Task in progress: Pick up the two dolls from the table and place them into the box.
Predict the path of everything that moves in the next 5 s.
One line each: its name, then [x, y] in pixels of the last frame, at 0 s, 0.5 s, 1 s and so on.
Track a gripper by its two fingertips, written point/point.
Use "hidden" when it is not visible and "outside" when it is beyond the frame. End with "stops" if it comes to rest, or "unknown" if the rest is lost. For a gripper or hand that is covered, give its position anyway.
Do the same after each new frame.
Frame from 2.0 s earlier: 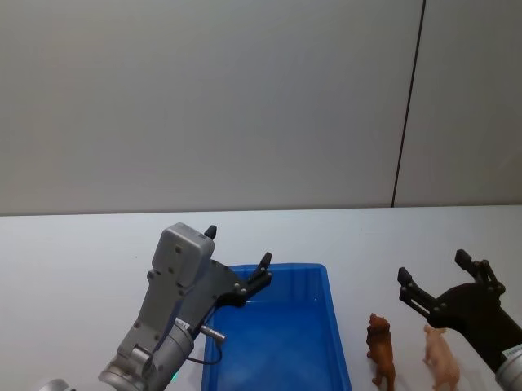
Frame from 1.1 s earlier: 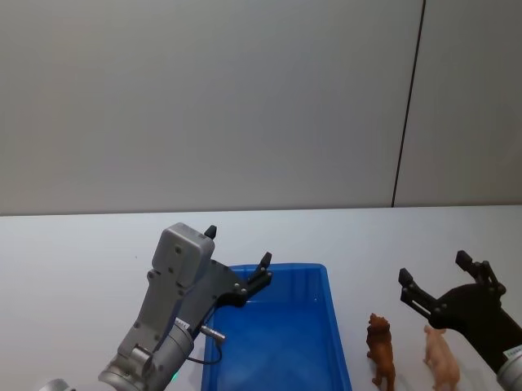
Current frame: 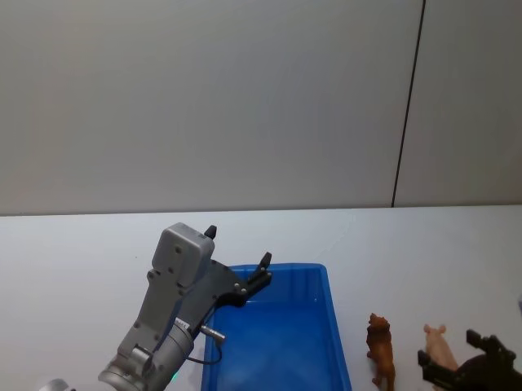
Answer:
pink toy pig: [441, 358] [441, 358] [436, 350] [423, 318] [385, 286] [326, 298] [258, 352] stops
right gripper: [421, 352]/[470, 332] [414, 373]/[456, 356] [418, 361]/[449, 351] [412, 327]/[435, 316] [375, 296]/[398, 282] [322, 300]/[344, 283] [278, 312]/[316, 284] [305, 311]/[348, 283] [338, 324]/[382, 296] [357, 350]/[401, 327] [364, 371]/[404, 351]

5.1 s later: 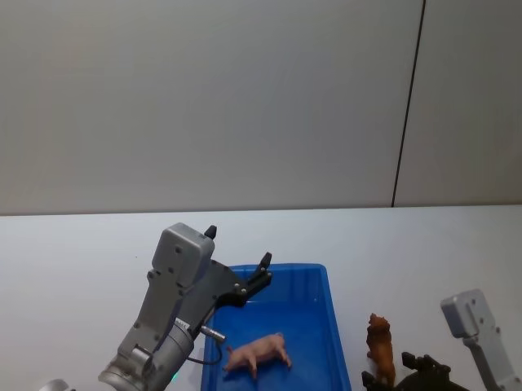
pink toy pig: [258, 352] [258, 352] [258, 352] [261, 358] [264, 367] [268, 375] stops
brown toy lion: [380, 349] [379, 344] [372, 314] [345, 308] [312, 316] [278, 323] stops
left gripper: [214, 227]/[269, 254] [214, 227]/[269, 254] [214, 227]/[269, 254] [214, 227]/[269, 254] [214, 227]/[269, 254] [214, 227]/[269, 254] [212, 228]/[268, 255] [195, 238]/[251, 264] [149, 275]/[206, 297] [127, 324]/[182, 342] [118, 359]/[171, 376]
right gripper: [365, 374]/[405, 354] [375, 367]/[401, 357] [372, 337]/[396, 331] [349, 320]/[378, 309] [321, 312]/[357, 291] [294, 304]/[335, 274] [332, 311]/[374, 280] [351, 317]/[392, 285] [356, 319]/[398, 287] stops

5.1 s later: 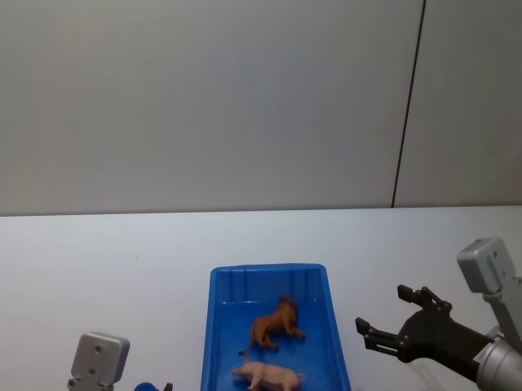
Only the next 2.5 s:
round blue toy: [147, 389] [142, 389] [144, 379] [180, 339] [225, 304] [235, 349]
left gripper: [117, 367]/[170, 384] [118, 382]/[159, 389] [128, 370]/[163, 376] [165, 325]/[201, 336] [212, 278]/[251, 294] [229, 266]/[282, 289]

